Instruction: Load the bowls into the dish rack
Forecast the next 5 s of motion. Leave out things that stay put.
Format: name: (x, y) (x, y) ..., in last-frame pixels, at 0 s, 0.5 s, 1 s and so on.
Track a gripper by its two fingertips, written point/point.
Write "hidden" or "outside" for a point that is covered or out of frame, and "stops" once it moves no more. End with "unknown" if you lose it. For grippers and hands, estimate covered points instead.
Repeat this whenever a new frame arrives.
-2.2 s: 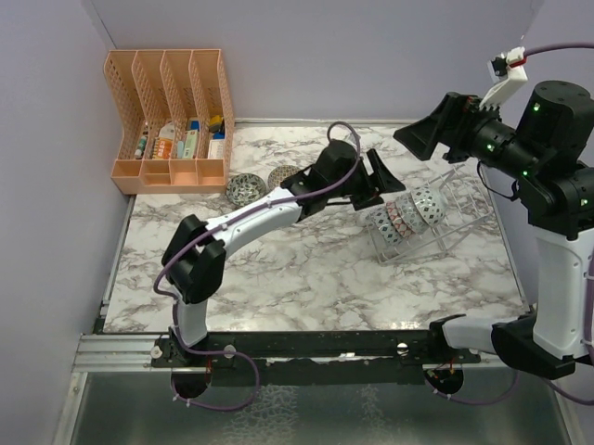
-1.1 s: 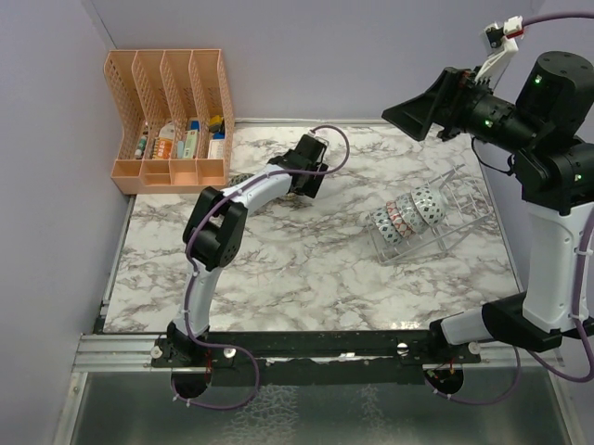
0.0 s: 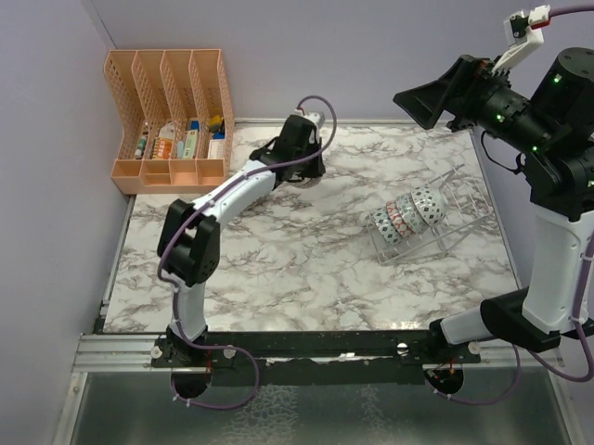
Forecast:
brown lattice-patterned bowl: (304, 173) (380, 157) (438, 179) (447, 183) (452, 191) (453, 194) (451, 195) (445, 198) stops
robot's left gripper: (323, 169)/(324, 169) (391, 124)/(391, 124) (429, 160)/(429, 160) (439, 166)/(439, 165) (443, 171)/(442, 171) (444, 175)/(444, 174) (443, 176)/(443, 174) (435, 181)/(435, 177) (430, 182)/(431, 174) (419, 185)/(421, 173) (375, 186)/(381, 172)
robot's right gripper: (398, 93)/(426, 91) (399, 94)/(427, 94) (411, 97)/(440, 96) (410, 103)/(440, 102) (410, 105)/(441, 104) (410, 108)/(441, 108) (408, 111)/(439, 111) (406, 112)/(437, 112) (403, 114)/(435, 113) (403, 115)/(434, 114) (401, 118)/(431, 115)

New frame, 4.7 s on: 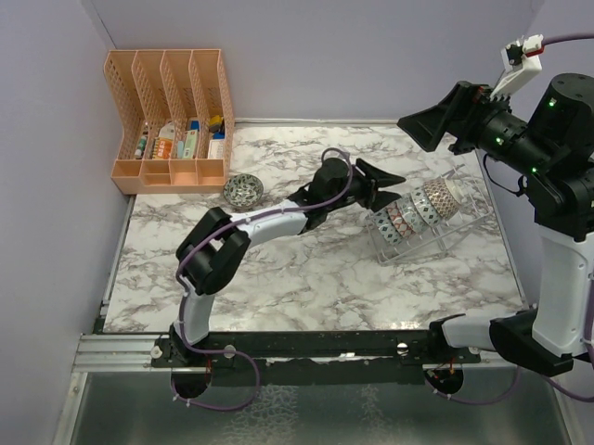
pink bowl with dark floral interior: (244, 189) hidden hidden (239, 189) (279, 173) (350, 141) (434, 151) (461, 169) (464, 185) (462, 190) (459, 191)
robot's left gripper: (399, 192)/(402, 178) (311, 166)/(323, 156) (253, 191)/(270, 192) (242, 200)/(254, 202) (259, 197)/(260, 197) (359, 125)/(359, 125) (438, 130)/(438, 130) (461, 148)/(461, 147) (467, 168)/(467, 167) (462, 170)/(463, 169) (457, 173)/(459, 165)
robot's right gripper: (402, 118)/(432, 116) (399, 120)/(426, 115) (390, 119)/(415, 113) (389, 117)/(414, 111) (397, 104)/(424, 98) (405, 90)/(434, 87) (416, 82)/(447, 82) (422, 88)/(456, 88) (426, 95)/(462, 95) (425, 97)/(461, 97) (420, 96)/(456, 96)

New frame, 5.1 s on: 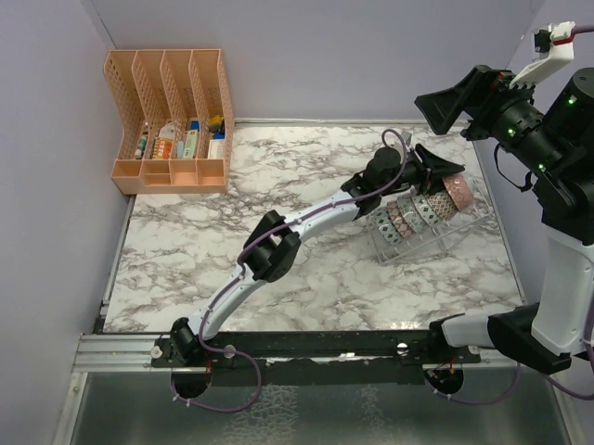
robot's left gripper: (456, 173)/(459, 165) (448, 175)/(454, 164) (442, 174)/(450, 162) (445, 172)/(453, 160) (447, 174)/(455, 162) (446, 177)/(453, 165) (445, 177)/(453, 165) (446, 176)/(448, 173) (451, 174)/(451, 174) stops
robot's right gripper: (420, 96)/(456, 96) (414, 99)/(450, 99) (413, 99)/(447, 99) (413, 99)/(447, 99) (413, 99)/(447, 99) (412, 100)/(446, 100) stops

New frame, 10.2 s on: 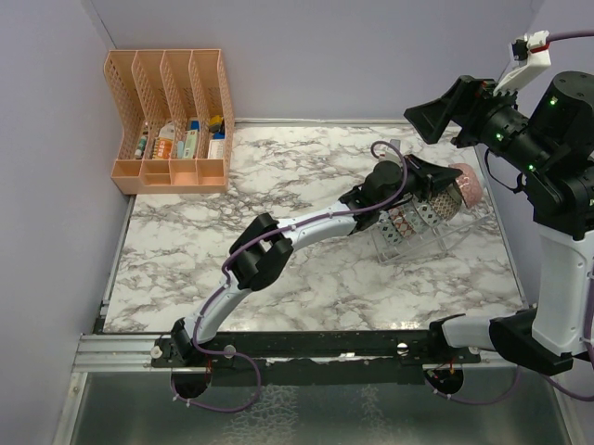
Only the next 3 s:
robot's left gripper: (458, 172)/(458, 171) (457, 186)/(459, 178) (454, 192)/(458, 178) (446, 198)/(452, 181) (434, 199)/(445, 179) (381, 177)/(402, 157) (299, 174)/(332, 162)
robot's right gripper: (409, 109)/(443, 107) (408, 110)/(442, 108) (407, 111)/(441, 109) (406, 114)/(440, 111) (406, 114)/(440, 112) (406, 115)/(439, 112) (398, 115)/(429, 113)

